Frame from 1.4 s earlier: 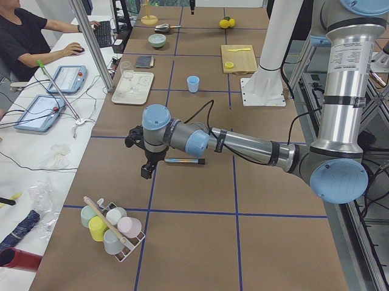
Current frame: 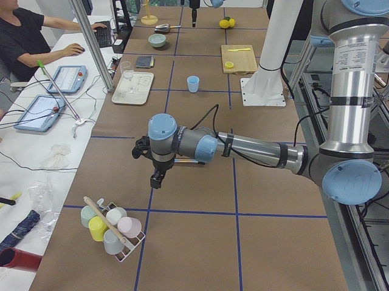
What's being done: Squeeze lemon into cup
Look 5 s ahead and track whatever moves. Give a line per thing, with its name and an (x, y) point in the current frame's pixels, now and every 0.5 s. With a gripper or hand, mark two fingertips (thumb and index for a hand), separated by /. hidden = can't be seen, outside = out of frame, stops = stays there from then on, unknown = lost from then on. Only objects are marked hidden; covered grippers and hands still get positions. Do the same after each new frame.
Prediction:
hand on the right: (97, 31)/(106, 27) (97, 31)/(106, 27) (97, 31)/(106, 27) (97, 32)/(105, 29) (97, 34)/(103, 32) stops
robot's right gripper: (194, 29)/(194, 25) (207, 50)/(207, 45) (222, 62)/(223, 57) (228, 66)/(229, 60) (230, 67)/(231, 61) (230, 69)/(231, 62) (229, 69)/(230, 63) (229, 69)/(230, 63) (228, 69)/(229, 63) (226, 66)/(227, 62) (225, 64)/(226, 60)

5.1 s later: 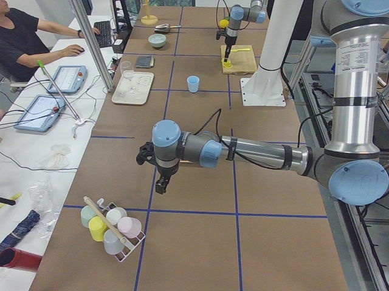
yellow lemon slice: (226, 62) (221, 62) (216, 63) (211, 63) (197, 68) (192, 73) hidden hidden hidden hidden hidden
hand on the right: (95, 34)/(100, 33) (95, 34)/(100, 33) (95, 34)/(100, 33) (95, 34)/(100, 33) (97, 31)/(104, 27) (97, 31)/(106, 27) outside outside outside outside outside
robot's left gripper: (163, 191)/(173, 173) (165, 191)/(175, 173) (165, 191)/(175, 173) (166, 192)/(176, 173) (166, 191)/(176, 173) (166, 191)/(176, 172) (166, 190)/(176, 172) (166, 190)/(176, 172) (167, 188)/(174, 170) (169, 173)/(172, 157) (170, 167)/(173, 154)
robot's right gripper: (225, 63)/(226, 60) (223, 62)/(224, 59) (221, 61)/(222, 59) (211, 64)/(213, 62) (196, 70)/(198, 67) (188, 75)/(191, 72) (190, 78)/(193, 74) (192, 80)/(196, 75) (193, 72)/(198, 66) (194, 56)/(197, 50) (194, 53)/(196, 46)

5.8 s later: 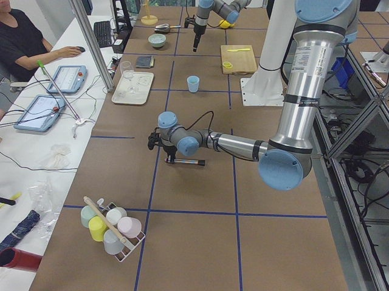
steel muddler with black tip: (185, 161) (181, 132) (179, 99) (178, 71) (180, 63) (182, 61) (184, 64) (185, 68) (187, 68) stops
robot's left gripper: (172, 163)/(173, 159) (170, 136)/(171, 132) (165, 90)/(166, 86) (166, 66)/(168, 63) (168, 51)/(170, 47) (177, 57)/(178, 54) (177, 59)/(179, 56) (179, 61)/(181, 58) (180, 66)/(182, 63) (182, 67)/(183, 65) (183, 63)/(184, 61)
robot's right gripper: (194, 53)/(197, 46) (194, 52)/(196, 45) (192, 46)/(195, 41) (190, 44)/(193, 38) (190, 40)/(193, 34) stops

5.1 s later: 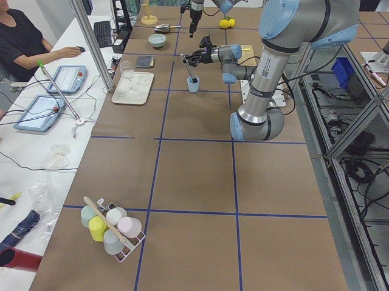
steel muddler with black tip: (189, 69) (180, 75) (170, 82) (174, 109) (182, 140) (191, 155) (191, 157) (190, 158) (190, 158) (190, 159) hidden
hand on the left: (77, 49)/(82, 50) (77, 49)/(82, 50) (77, 49)/(82, 50) (77, 49)/(82, 50) (77, 49)/(82, 50) (77, 49)/(82, 50) (77, 49)/(82, 50) (77, 49)/(82, 50) (77, 49)/(82, 50) (77, 48)/(82, 50) (68, 45)/(73, 47)
robot's left gripper: (183, 61)/(185, 59) (180, 44)/(182, 42) (164, 70)/(167, 67) (152, 99)/(154, 97) (168, 140)/(170, 136) (179, 160)/(179, 156) (179, 161)/(179, 157) (177, 161)/(177, 157) (177, 162)/(178, 158) (176, 156)/(178, 144) (167, 153)/(173, 138)

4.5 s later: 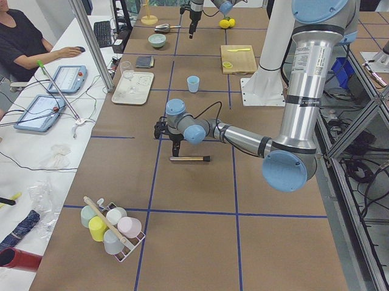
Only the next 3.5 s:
hand on the left: (77, 49)/(82, 50) (68, 45)/(73, 47) (59, 42)/(65, 44) (52, 44)/(58, 47) (47, 54)/(53, 57) (42, 63)/(49, 68) stops
robot's left gripper: (176, 156)/(178, 145) (167, 153)/(173, 138) (160, 187)/(170, 170) (165, 202)/(174, 182) (174, 207)/(181, 186) (175, 200)/(181, 179) stops
robot's right gripper: (191, 40)/(194, 34) (190, 36)/(192, 29) (186, 23)/(187, 17) (186, 14)/(185, 8) stops

